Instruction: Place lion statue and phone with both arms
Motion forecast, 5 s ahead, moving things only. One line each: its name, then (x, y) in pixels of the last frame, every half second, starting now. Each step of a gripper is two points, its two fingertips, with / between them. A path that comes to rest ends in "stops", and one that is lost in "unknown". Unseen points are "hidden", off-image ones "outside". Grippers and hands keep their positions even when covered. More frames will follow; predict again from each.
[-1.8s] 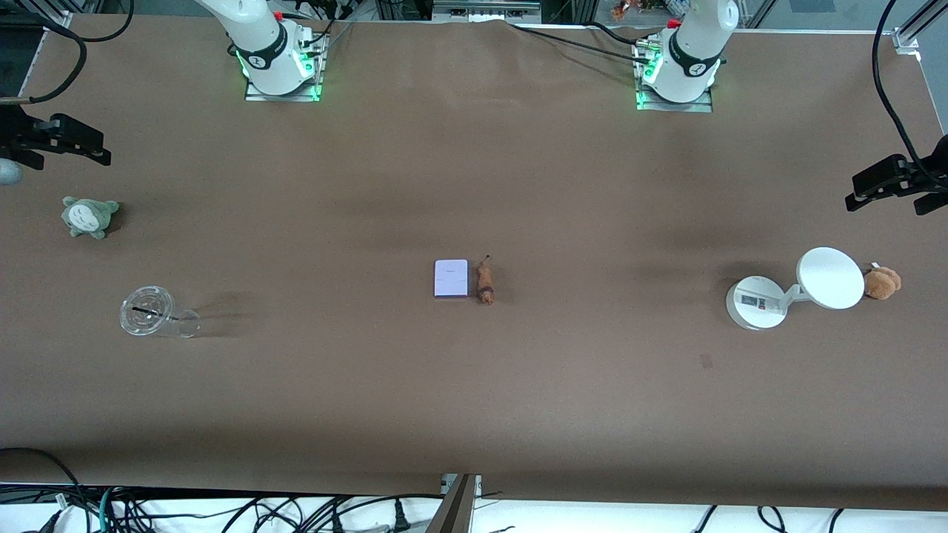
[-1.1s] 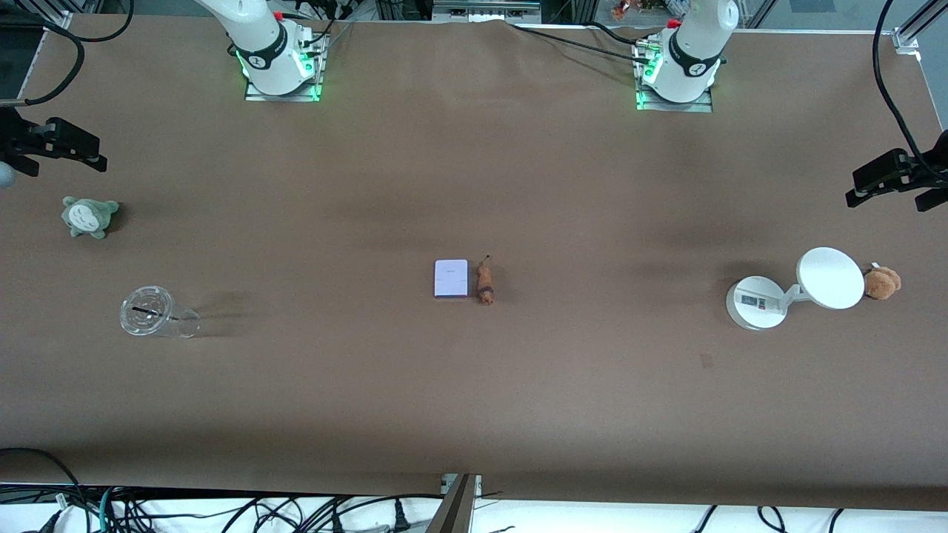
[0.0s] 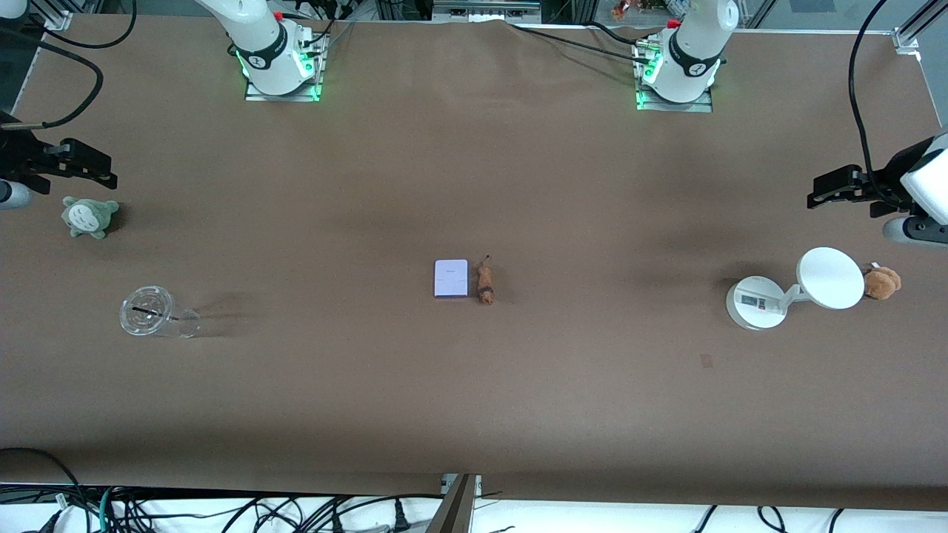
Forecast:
brown lion statue: (484, 281) (484, 281) (484, 281) (484, 281) (484, 281) hidden hidden hidden hidden hidden (668, 302)
robot's left gripper: (811, 202)/(869, 210) (701, 223)/(754, 219) (590, 263)/(635, 250) (516, 274)/(556, 260) (476, 276)/(512, 261) (472, 285)/(507, 271) (471, 290)/(500, 279) (482, 292)/(496, 287) (492, 300)/(506, 296) (559, 321)/(575, 319) (645, 318)/(661, 318)
robot's right gripper: (52, 188)/(113, 184) (74, 195)/(134, 192) (75, 195)/(134, 192) (76, 195)/(136, 192) (76, 195)/(136, 192) (76, 195)/(136, 192) (76, 195)/(136, 192) (76, 195)/(136, 192) (87, 196)/(146, 194) (151, 213)/(207, 218) (249, 235)/(301, 241)

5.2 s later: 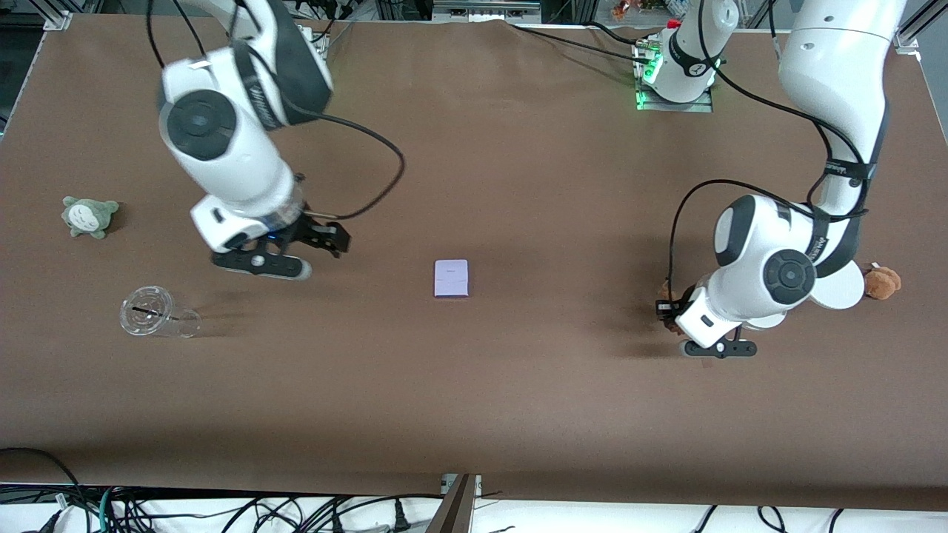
brown lion statue: (668, 302) (681, 298) (694, 304) stops
lavender folded phone: (450, 278) (450, 278) (450, 278) (450, 278) hidden hidden hidden (441, 281) (368, 289) (315, 283) (263, 281)
robot's left gripper: (662, 315)/(678, 315) (674, 307)/(689, 308) (689, 311)/(704, 311) (691, 316)/(706, 317) (688, 316)/(703, 317) (677, 315)/(713, 316) (687, 295)/(731, 300) (743, 235)/(800, 241) (782, 200)/(847, 205) (781, 202)/(845, 207) (802, 174)/(869, 177)
robot's right gripper: (285, 245)/(335, 253) (365, 271)/(409, 279) (425, 289)/(463, 296) (433, 291)/(472, 295) (433, 291)/(472, 289) (431, 290)/(469, 287) (434, 291)/(466, 288) (412, 289)/(447, 288) (347, 303)/(384, 300) (295, 298)/(331, 295) (245, 295)/(280, 291)

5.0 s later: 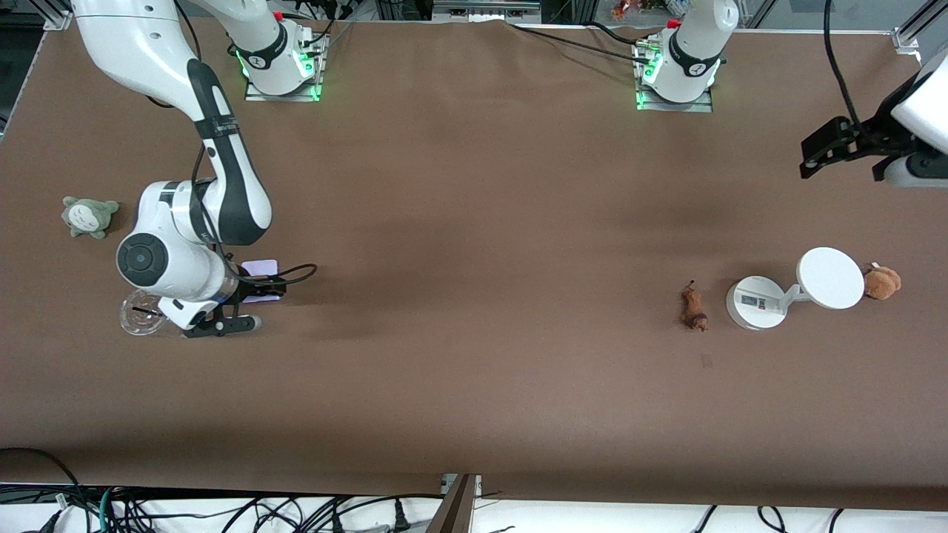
lavender folded phone: (261, 281) (248, 292) (235, 300) (235, 308) (237, 314) stops
robot's right gripper: (243, 296)/(278, 292) (230, 307)/(264, 303) (215, 314)/(250, 310) (218, 320)/(252, 316) (218, 327)/(252, 322) (218, 334)/(254, 329) (217, 339)/(257, 333) (204, 324)/(247, 317) (166, 279)/(214, 273) (97, 205)/(157, 201) (83, 193)/(142, 192)

